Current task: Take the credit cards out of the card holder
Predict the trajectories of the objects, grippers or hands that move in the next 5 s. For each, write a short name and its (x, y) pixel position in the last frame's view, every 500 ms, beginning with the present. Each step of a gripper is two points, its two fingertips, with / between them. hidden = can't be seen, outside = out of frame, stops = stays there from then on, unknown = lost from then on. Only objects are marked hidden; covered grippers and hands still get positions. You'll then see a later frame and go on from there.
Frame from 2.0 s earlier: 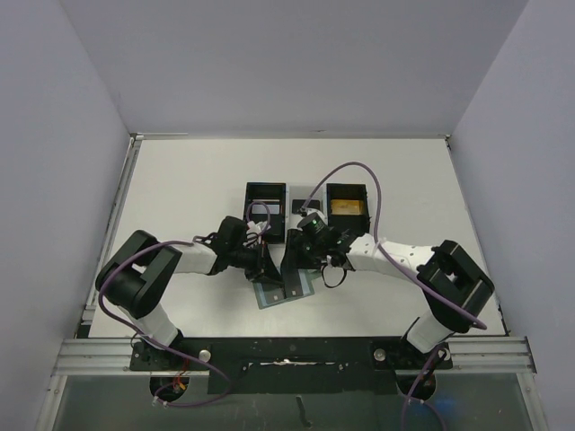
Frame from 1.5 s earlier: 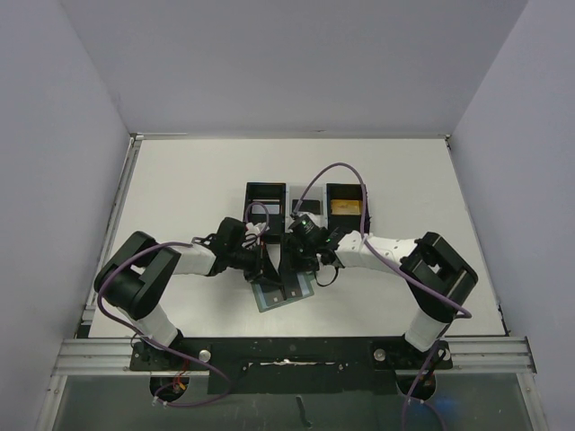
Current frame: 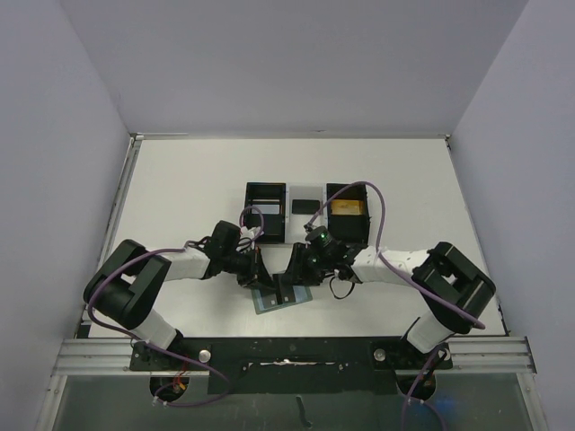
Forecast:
blue-green card holder: (282, 293) (282, 293) (282, 292) (278, 287) (271, 281) stops
black credit card: (285, 289) (284, 289) (282, 288) (270, 285) (262, 276) (249, 258) (240, 245) (253, 241) (266, 237) (277, 234) (279, 240)
black credit card: (270, 294) (270, 294) (270, 293) (266, 288) (258, 280) stops
robot's left gripper: (277, 288)/(277, 288) (277, 290)/(278, 289) (276, 286)/(276, 286) (267, 283)/(267, 283) (260, 278)/(260, 278) (251, 260)/(251, 260) (225, 240)/(225, 240) (231, 238)/(231, 238) (257, 233)/(257, 233) (269, 233)/(269, 233) (271, 239)/(271, 239)
robot's right gripper: (283, 281)/(291, 283) (282, 281)/(288, 283) (283, 280)/(289, 282) (293, 273)/(300, 275) (279, 263)/(287, 265) (271, 267)/(280, 268) (258, 267)/(266, 267) (273, 254)/(283, 253) (306, 221)/(322, 223) (287, 230)/(294, 226) (280, 235)/(280, 234)

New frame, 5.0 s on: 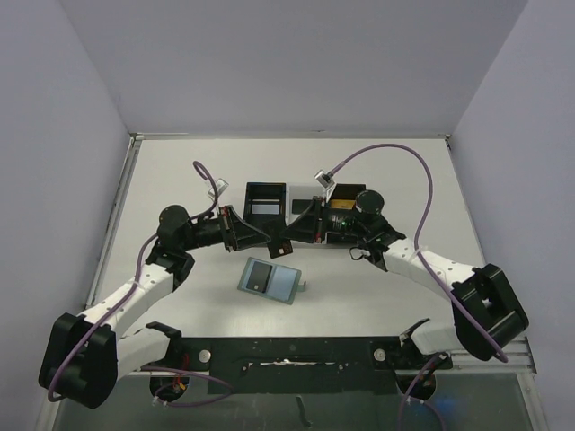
black credit card: (279, 240) (282, 241) (307, 219) (315, 210) hidden hidden hidden hidden hidden hidden (307, 207)
robot's left gripper: (271, 238)/(271, 238) (257, 235)/(266, 235) (205, 224)/(226, 219) (182, 235)/(203, 228) (185, 233)/(206, 227) (185, 233)/(207, 227) (185, 233)/(207, 227) (187, 234)/(209, 228) (190, 235)/(211, 230) (192, 237)/(213, 232) (200, 239)/(219, 235)
robot's right gripper: (280, 234)/(280, 233) (284, 237)/(284, 237) (310, 216)/(310, 216) (316, 209)/(316, 209) (304, 206)/(304, 206) (305, 202)/(305, 202) (305, 206)/(306, 201) (306, 210)/(308, 198) (305, 209)/(310, 193) (304, 207)/(310, 191) (297, 180)/(322, 168)

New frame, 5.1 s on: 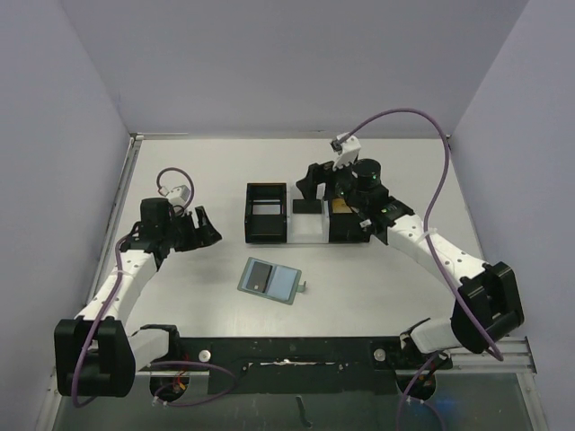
black credit card: (260, 277) (260, 277) (260, 277) (260, 277) (260, 277) (262, 277) (264, 279) (270, 282) (273, 283) stops
robot's left gripper: (203, 240)/(220, 236) (221, 249)/(236, 247) (216, 247)/(232, 244) (239, 262)/(250, 259) (253, 275)/(260, 273) (254, 275)/(258, 274) (255, 276)/(258, 275) (257, 279)/(265, 278) (261, 272)/(268, 272) (268, 278)/(269, 278) (267, 279)/(268, 279)
robot's right gripper: (299, 182)/(325, 174) (271, 234)/(284, 236) (261, 274)/(267, 274) (268, 272)/(275, 274) (266, 274)/(272, 275) (268, 273)/(271, 275) (272, 274)/(272, 274) (278, 280)/(278, 280) stops

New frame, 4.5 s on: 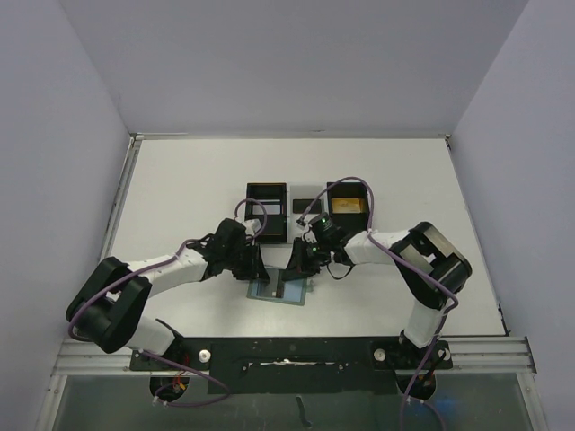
black credit card: (276, 283) (276, 283) (276, 282) (278, 279) (274, 277) (276, 278) (281, 281) (286, 282) stops
robot's left gripper: (267, 279)/(269, 279) (267, 279)/(268, 279) (268, 280)/(268, 280) (269, 283)/(271, 283) (261, 279)/(266, 279) (263, 280)/(265, 280) (266, 280)/(268, 280) (266, 279)/(267, 279) (277, 272)/(281, 273) (278, 283)/(278, 283) (278, 283)/(278, 283)
robot's right gripper: (283, 278)/(283, 278) (279, 277)/(282, 279) (282, 274)/(282, 274) (281, 275)/(282, 276) (276, 272)/(276, 273) (283, 274)/(284, 274) (281, 275)/(283, 277) (290, 277)/(290, 277) (294, 278)/(294, 278) (293, 279)/(295, 280) (288, 283)/(290, 284)

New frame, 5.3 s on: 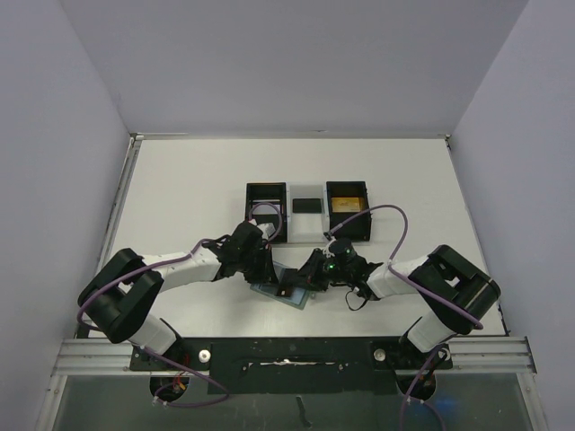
black credit card: (287, 283) (305, 265) (319, 243) (341, 201) (318, 200) hidden hidden hidden hidden (308, 206) (308, 206)
robot's left gripper: (278, 283)/(278, 283) (274, 276)/(275, 276) (248, 252)/(263, 251) (201, 237)/(221, 232) (199, 240)/(220, 235) (198, 239)/(219, 235) (197, 239)/(218, 235) (198, 240)/(219, 236) (199, 242)/(220, 238) (199, 241)/(220, 237) (195, 238)/(216, 234)
robot's right gripper: (288, 282)/(288, 282) (307, 264)/(307, 264) (320, 245)/(320, 245) (338, 219)/(338, 219) (323, 190)/(323, 190) (309, 197)/(309, 197) (308, 201)/(308, 200) (309, 204)/(311, 196) (309, 210)/(312, 199) (303, 195)/(316, 182) (289, 238)/(314, 243)

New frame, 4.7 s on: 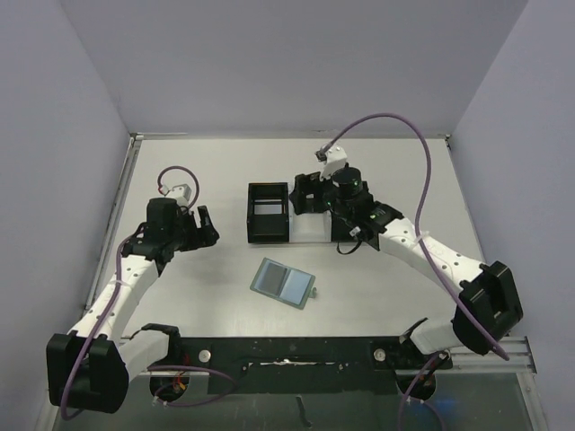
blue-green card holder: (283, 284) (283, 284) (283, 284) (283, 284) (283, 284) (285, 284) (288, 283) (292, 282) stops
robot's left gripper: (196, 239)/(218, 235) (195, 238)/(216, 234) (195, 238)/(216, 234) (195, 238)/(216, 234) (195, 238)/(216, 233) (230, 267)/(246, 263) (221, 262)/(237, 255) (212, 261)/(231, 253) (211, 260)/(230, 252) (213, 261)/(232, 253) (217, 263)/(236, 255)
robot's right gripper: (291, 195)/(319, 188) (272, 253)/(295, 257) (271, 263)/(289, 265) (266, 269)/(283, 271) (267, 271)/(284, 272) (273, 278)/(287, 274) (299, 273)/(314, 264) (265, 269)/(292, 267) (270, 275)/(296, 276) (274, 273)/(294, 275) (269, 278)/(292, 276)

